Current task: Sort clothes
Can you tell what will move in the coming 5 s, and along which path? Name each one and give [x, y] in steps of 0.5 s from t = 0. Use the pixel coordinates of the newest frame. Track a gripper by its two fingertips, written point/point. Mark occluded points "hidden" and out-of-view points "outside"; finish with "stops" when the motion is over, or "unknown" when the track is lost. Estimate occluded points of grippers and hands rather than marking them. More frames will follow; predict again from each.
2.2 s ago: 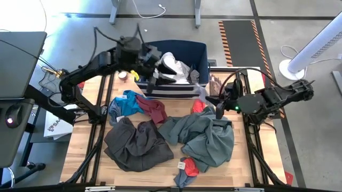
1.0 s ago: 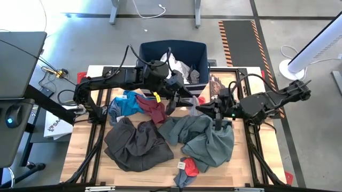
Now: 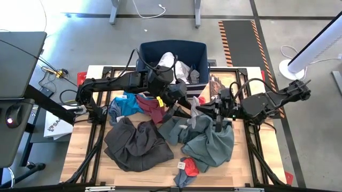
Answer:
light grey sock: [194, 113] [194, 111] [193, 109] [192, 107] [190, 103] [186, 86] [182, 65] [184, 65] [186, 65] [188, 67] [190, 71]
robot's left gripper: [193, 110]/[191, 117] [193, 106]/[192, 113] [195, 106]/[194, 113] [195, 105]/[194, 111] [194, 106]/[194, 106] [189, 87]/[189, 87] [182, 51]/[182, 51] [188, 49]/[188, 49] [188, 51]/[190, 53] [181, 57]/[185, 62] [175, 46]/[180, 51]
robot's right gripper: [196, 107]/[196, 107] [196, 110]/[196, 110] [192, 108]/[192, 108] [192, 106]/[192, 106] [194, 106]/[194, 103] [206, 98]/[207, 93] [206, 99]/[207, 94] stops

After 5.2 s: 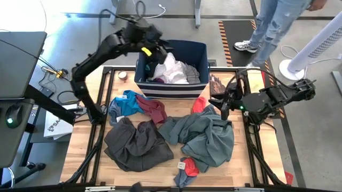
red sock: [199, 106] [199, 106] [199, 106] [199, 106] [201, 107] [205, 108] stops
grey-green garment: [202, 137] [202, 137] [202, 137] [202, 137] [205, 138] [211, 141] [215, 142] stops
robot's left gripper: [168, 43]/[172, 49] [158, 59]/[162, 65] [160, 79]/[164, 84] [162, 89]/[164, 94] stops
robot's right gripper: [208, 101]/[211, 96] [209, 106]/[213, 102] [200, 111]/[204, 107] [196, 126]/[199, 121] [216, 130]/[216, 130] [232, 141]/[232, 141] [226, 146]/[226, 146] [213, 133]/[216, 131] [214, 115]/[218, 114] [213, 112]/[216, 112] [210, 109]/[214, 109]

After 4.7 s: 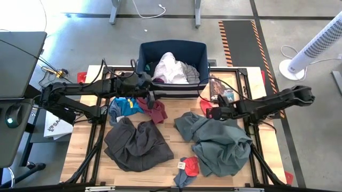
red sock: [208, 108] [208, 108] [205, 108] [203, 106] [197, 97] [186, 94] [181, 97] [180, 99] [180, 100] [177, 82] [172, 60]
robot's left gripper: [163, 88]/[165, 94] [162, 88]/[165, 92] [162, 88]/[165, 93] [161, 91]/[164, 96] [164, 90]/[166, 95] [175, 98]/[177, 98] [179, 98]/[180, 98] [180, 98]/[180, 98] [180, 97]/[180, 97] [178, 84]/[178, 84] [166, 53]/[166, 53]
robot's right gripper: [210, 112]/[213, 112] [209, 109]/[213, 108] [208, 113]/[211, 112] [207, 112]/[207, 112] [200, 99]/[200, 99] [189, 95]/[189, 95] [183, 102]/[183, 102] [183, 105]/[183, 104] [182, 107]/[183, 105] [188, 106]/[190, 103] [189, 108]/[191, 105]

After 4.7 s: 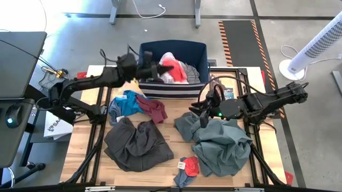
red sock: [175, 70] [169, 54] [176, 51] [185, 54] [188, 62] [191, 71] stops
robot's left gripper: [173, 67]/[173, 67] [166, 49]/[166, 49] [184, 52]/[185, 52] [184, 50]/[187, 54] [185, 61]/[186, 69] [173, 67]/[175, 75] [154, 70]/[157, 78] [153, 103]/[154, 109] [152, 114]/[152, 122] [154, 113]/[153, 121] [155, 110]/[155, 117]
robot's right gripper: [189, 108]/[191, 105] [189, 108]/[191, 105] [189, 110]/[191, 107] [190, 114]/[192, 111] [190, 111]/[192, 108] [190, 115]/[192, 112] [188, 140]/[190, 136] [179, 155]/[180, 152] [184, 165]/[186, 162] [190, 165]/[194, 163] [191, 160]/[191, 159]

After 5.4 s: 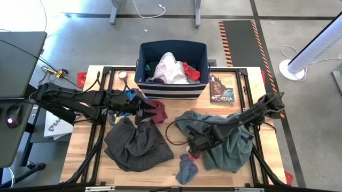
red sock with white tag: [193, 152] [193, 126] [185, 115] [185, 113] [184, 111] [184, 109] [183, 112] [175, 103] [161, 72] [152, 56] [150, 59]
grey-green garment: [218, 139] [216, 131] [217, 128] [217, 127] [218, 127] [218, 126] [218, 129] [215, 131] stops
robot's left gripper: [155, 108]/[156, 114] [158, 104]/[158, 110] [172, 107]/[171, 112] [179, 107]/[179, 114] [180, 108]/[180, 115] [180, 106]/[180, 113] [180, 112]/[180, 112] [172, 100]/[172, 100] [157, 66]/[157, 66] [147, 49]/[148, 49] [147, 53]/[151, 56]
robot's right gripper: [197, 145]/[197, 145] [198, 125]/[198, 125] [190, 113]/[190, 113] [187, 111]/[187, 111] [188, 108]/[188, 108] [187, 108]/[187, 108] [189, 119]/[189, 119] [212, 142]/[215, 140] [200, 143]/[202, 141] [194, 139]/[196, 136] [194, 138]/[195, 135]

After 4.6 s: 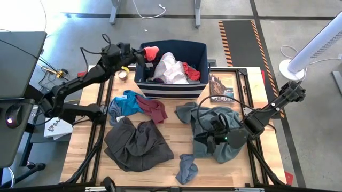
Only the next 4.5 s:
red sock with white tag: [150, 54] [149, 60] [149, 66] [156, 77] stops
robot's left gripper: [148, 49]/[148, 50] [146, 53]/[150, 58] [141, 48]/[145, 57] [147, 50]/[150, 59] [132, 47]/[136, 55] [126, 63]/[129, 70] [121, 85]/[125, 92] [115, 104]/[122, 108] [117, 106]/[123, 109] [119, 111]/[122, 117]
robot's right gripper: [194, 138]/[196, 136] [194, 138]/[195, 135] [192, 135]/[193, 133] [191, 136]/[192, 134] [191, 129]/[192, 126] [190, 118]/[192, 116] stops

